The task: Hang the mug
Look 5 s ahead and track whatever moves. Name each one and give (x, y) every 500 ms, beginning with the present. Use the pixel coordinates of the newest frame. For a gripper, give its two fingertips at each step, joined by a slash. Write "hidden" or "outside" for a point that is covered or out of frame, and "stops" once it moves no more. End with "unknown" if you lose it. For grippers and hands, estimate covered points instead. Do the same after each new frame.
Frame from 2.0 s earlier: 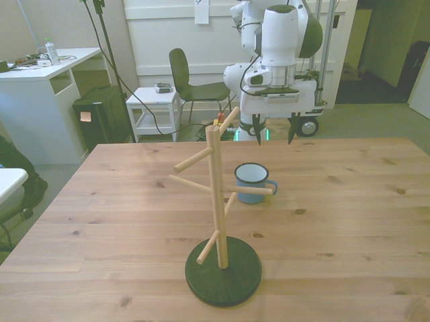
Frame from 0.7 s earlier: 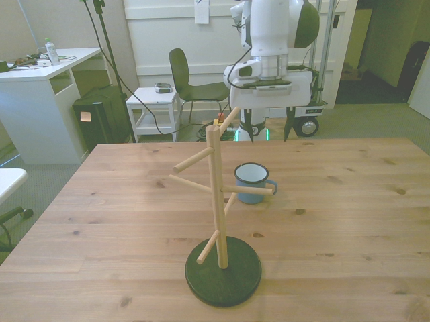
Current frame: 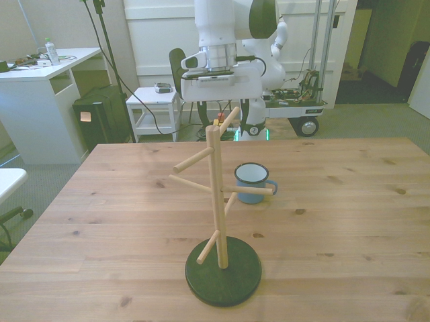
blue enamel mug: (255, 183) (255, 183) (255, 183) (254, 183) (254, 183) (254, 183) (257, 184) (260, 184) (262, 182) (259, 178) (254, 168)
gripper: (211, 133)/(240, 133) (196, 142)/(224, 142) (198, 157)/(227, 157) (204, 164)/(233, 164) (208, 170)/(237, 171) (214, 174)/(243, 174) (229, 180)/(251, 180) (240, 179)/(248, 179) (244, 179)/(244, 179) (240, 175)/(240, 175) (235, 166)/(235, 166)

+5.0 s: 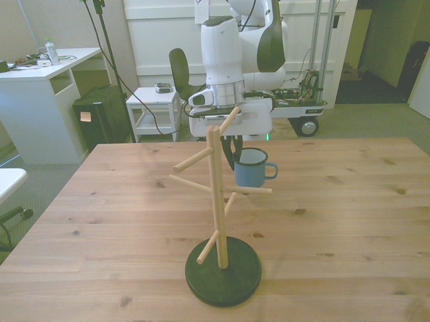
blue enamel mug: (254, 168) (250, 166) (243, 160) (231, 156) (210, 157) (197, 153) (192, 152) (198, 153) (206, 159) (213, 165) (220, 169)
gripper: (235, 166)/(235, 166) (231, 164)/(231, 164) (224, 157)/(224, 157) (214, 153)/(214, 153) (195, 154)/(195, 154) (180, 152)/(180, 152) (174, 149)/(174, 149) (183, 151)/(183, 151) (196, 157)/(196, 157) (197, 163)/(197, 163) (201, 167)/(201, 167)

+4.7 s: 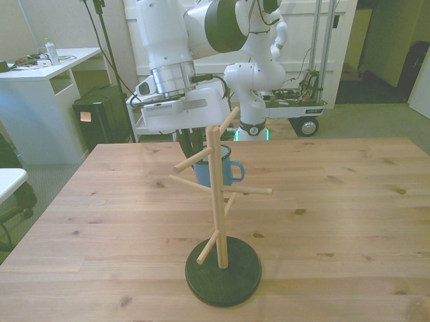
blue enamel mug: (216, 168) (222, 169) (223, 171) (218, 175) (209, 184) (198, 192) (190, 193) (184, 194) (194, 205) (208, 212) (223, 221)
wooden mug tree with dark base: (221, 207) (221, 207) (221, 207) (220, 207) (216, 206) (213, 205) (209, 205) (204, 204) (210, 204) (220, 205) (222, 205)
gripper: (197, 166)/(197, 166) (203, 168)/(203, 168) (207, 167)/(207, 167) (201, 171)/(201, 171) (189, 174)/(189, 174) (182, 186)/(182, 186) (170, 186)/(170, 186) (167, 189)/(167, 189) (176, 200)/(176, 200) (192, 203)/(192, 203) (188, 195)/(199, 196)

